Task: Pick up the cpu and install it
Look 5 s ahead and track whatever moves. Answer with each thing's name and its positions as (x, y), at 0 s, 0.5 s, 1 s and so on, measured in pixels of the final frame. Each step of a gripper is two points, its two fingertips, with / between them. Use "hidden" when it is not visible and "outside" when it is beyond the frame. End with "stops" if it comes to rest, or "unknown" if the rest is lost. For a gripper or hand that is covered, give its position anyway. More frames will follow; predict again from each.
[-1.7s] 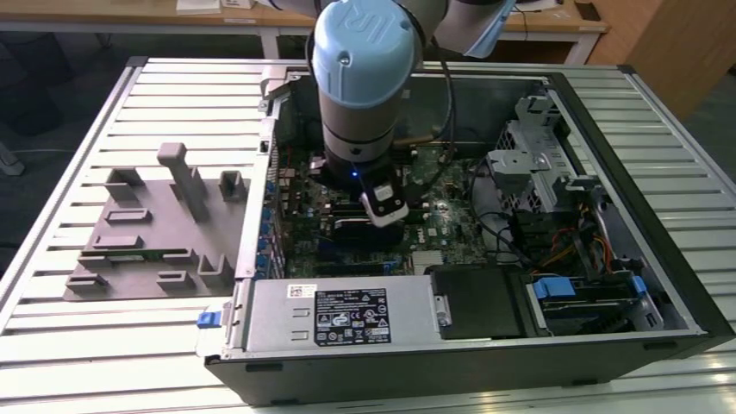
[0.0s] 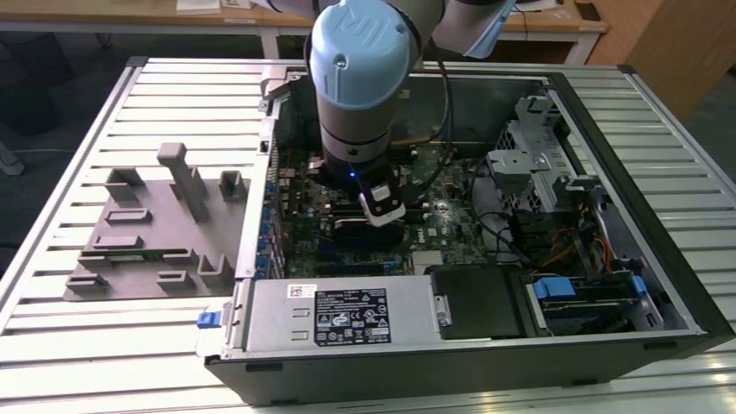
gripper: (354, 196)/(353, 196) (353, 196)/(352, 196) (352, 196)/(351, 196) (351, 196)/(351, 196) (351, 196)/(351, 196) (351, 195)/(351, 194) (351, 190)/(351, 190) (351, 185)/(351, 185) stops

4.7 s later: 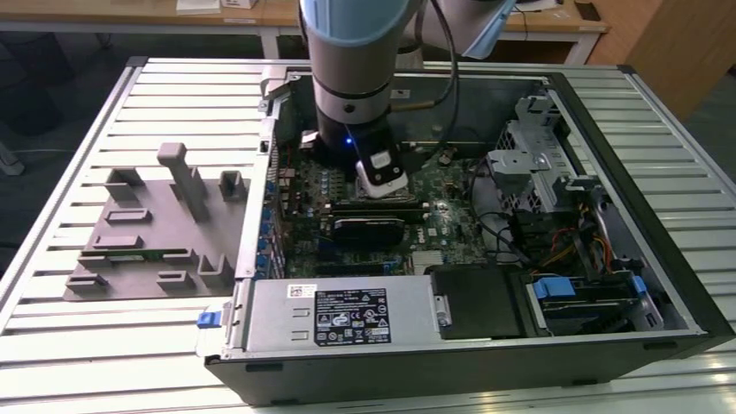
gripper: (352, 179)/(351, 179) (353, 183)/(352, 183) (358, 184)/(357, 184) (361, 182)/(360, 182) (364, 179)/(364, 179) (369, 178)/(369, 178) (375, 178)/(375, 177) (380, 176)/(380, 176) (385, 174)/(384, 174) (388, 171)/(387, 171) (390, 169)/(390, 169)

